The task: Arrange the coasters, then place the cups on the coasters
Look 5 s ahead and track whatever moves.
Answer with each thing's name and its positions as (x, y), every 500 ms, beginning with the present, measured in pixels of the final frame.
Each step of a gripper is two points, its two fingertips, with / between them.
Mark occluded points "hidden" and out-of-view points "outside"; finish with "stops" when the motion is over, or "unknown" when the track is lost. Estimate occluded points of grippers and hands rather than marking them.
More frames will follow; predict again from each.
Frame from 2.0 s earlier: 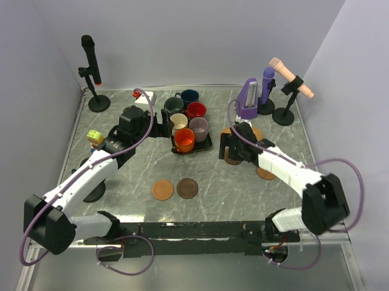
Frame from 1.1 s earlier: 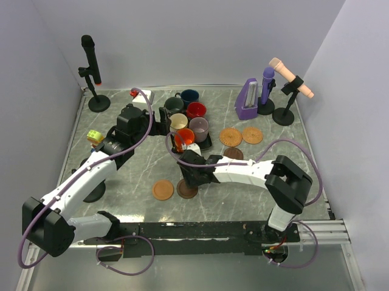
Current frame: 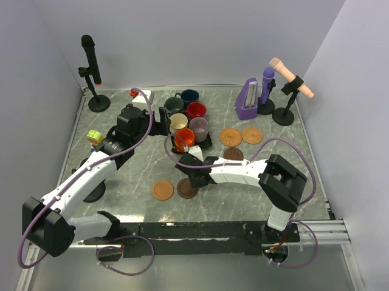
dark brown wooden coaster: (187, 188) (187, 188) (187, 188) (187, 188) (186, 188) (187, 189) (190, 189) (195, 190) (202, 188) (212, 182) (215, 181)
robot's right gripper: (198, 183)/(198, 183) (214, 187)/(216, 186) (188, 185)/(207, 179) (180, 192)/(198, 184) (178, 193)/(195, 185) (182, 192)/(200, 187) (205, 191)/(223, 188) (199, 186)/(218, 182) (210, 183)/(229, 182) (228, 180)/(247, 181) (246, 169)/(265, 174)

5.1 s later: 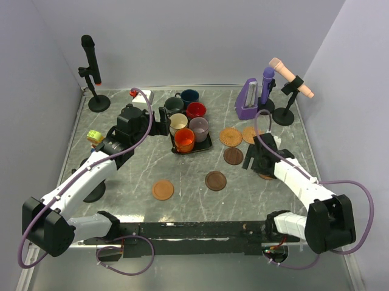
light brown wooden coaster: (267, 170) (267, 170) (266, 171) (263, 171) (257, 172) (246, 175) (244, 176) (244, 176) (243, 179) (240, 184) (236, 193)
robot's right gripper: (248, 168)/(266, 174) (262, 163)/(280, 171) (261, 161)/(278, 168) (258, 162)/(274, 169) (252, 165)/(267, 170) (241, 171)/(256, 174) (237, 175)/(255, 177) (234, 167)/(251, 168) (233, 168)/(249, 169) (232, 176)/(248, 177) (228, 183)/(243, 183)

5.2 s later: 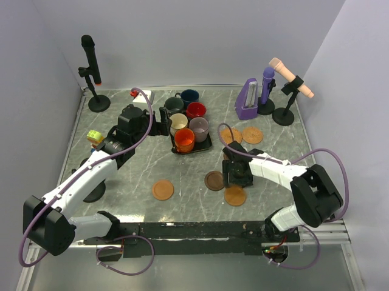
dark brown wooden coaster: (215, 181) (215, 181) (220, 179) (235, 175) (235, 175) (235, 175) (242, 175) (250, 175) (250, 175) (251, 174) (255, 171)
robot's right gripper: (227, 186)/(242, 186) (221, 177)/(237, 178) (222, 179)/(236, 179) (244, 177)/(258, 179) (230, 175)/(249, 176) (224, 177)/(243, 176) (234, 177)/(251, 178) (243, 171)/(262, 174) (241, 179)/(259, 184) (242, 180)/(260, 186) (246, 179)/(261, 184)

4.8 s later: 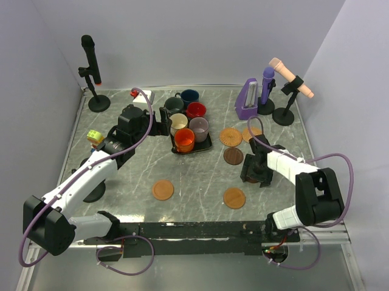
dark brown wooden coaster: (253, 173) (256, 168) (257, 163) (256, 161) (256, 161) (255, 161) (253, 158) (253, 156) (252, 155) stops
robot's right gripper: (245, 180)/(260, 185) (248, 175)/(262, 179) (248, 168)/(261, 171) (247, 163)/(265, 168) (260, 170)/(270, 173) (263, 174)/(270, 177) (261, 168)/(268, 171) (260, 166)/(267, 168) (260, 164)/(267, 167) stops

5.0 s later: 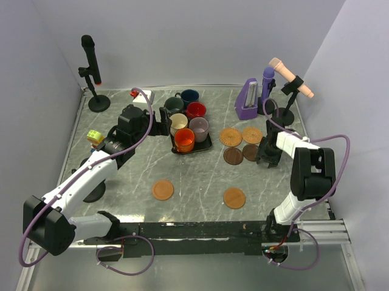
robot's right gripper: (259, 162)/(269, 166) (247, 162)/(261, 165) (234, 171)/(242, 172) (231, 170)/(237, 170) (232, 167)/(236, 168) (232, 165)/(237, 166) (233, 164)/(237, 164) (233, 160)/(239, 161) (232, 173)/(244, 173) (227, 207)/(247, 208) (220, 205)/(240, 208)

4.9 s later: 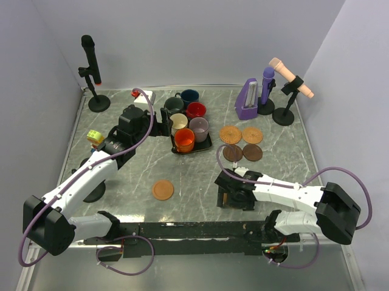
light brown wooden coaster: (234, 198) (234, 197) (234, 196) (238, 188) (238, 187) (238, 186) (241, 186) (247, 184) (252, 181) stops
robot's right gripper: (222, 206)/(242, 208) (223, 204)/(243, 208) (223, 203)/(240, 206) (228, 194)/(243, 198) (230, 189)/(249, 192) (227, 187)/(236, 187) (230, 190)/(236, 190) (237, 186)/(241, 185) (243, 180)/(246, 180) (237, 177)/(257, 180) (241, 188)/(260, 194)

